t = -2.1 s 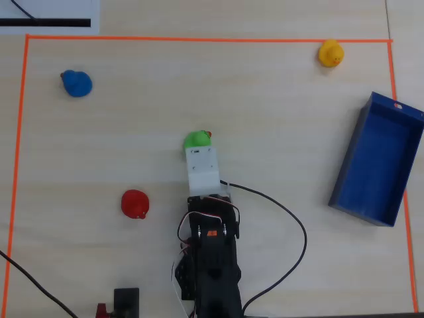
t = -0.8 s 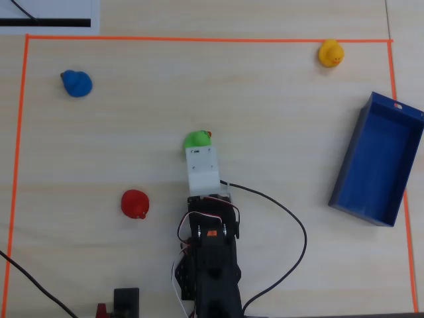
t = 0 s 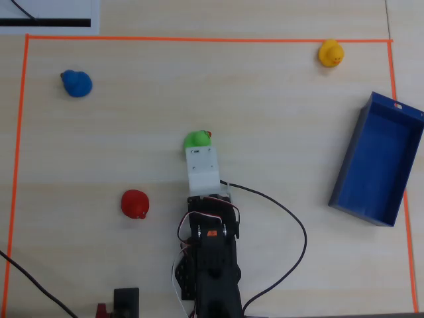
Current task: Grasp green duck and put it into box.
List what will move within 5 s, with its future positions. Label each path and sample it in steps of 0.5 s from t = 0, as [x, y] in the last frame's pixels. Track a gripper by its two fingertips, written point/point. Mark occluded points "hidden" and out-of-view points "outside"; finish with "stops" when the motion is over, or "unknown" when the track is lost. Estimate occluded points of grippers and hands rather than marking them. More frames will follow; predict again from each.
green rubber duck: [197, 143] [197, 143] [197, 143] [197, 143] [197, 143] [197, 143] [197, 143] [197, 143] hidden hidden [336, 114]
gripper: [209, 199]/[201, 199] [209, 199]/[201, 199] [209, 198]/[199, 199] [210, 198]/[210, 198] [214, 161]/[188, 161] [211, 143]/[183, 143] [211, 148]/[180, 148] [214, 141]/[182, 140] [215, 137]/[205, 137] [240, 119]/[235, 119] [340, 112]/[335, 109]

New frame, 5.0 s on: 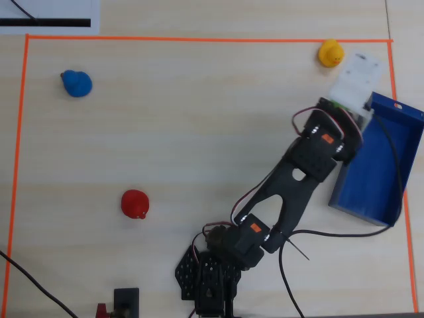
green rubber duck: [336, 114] [390, 141] [388, 144] [388, 138] [388, 131] [388, 125] stops
gripper: [340, 112]/[335, 109] [410, 141]/[406, 137] [402, 149]/[398, 145] [384, 146]/[376, 139] [394, 137]/[377, 118] [348, 112]/[348, 112] [224, 171]/[224, 171] [209, 196]/[209, 196] [207, 198]/[207, 198] stops

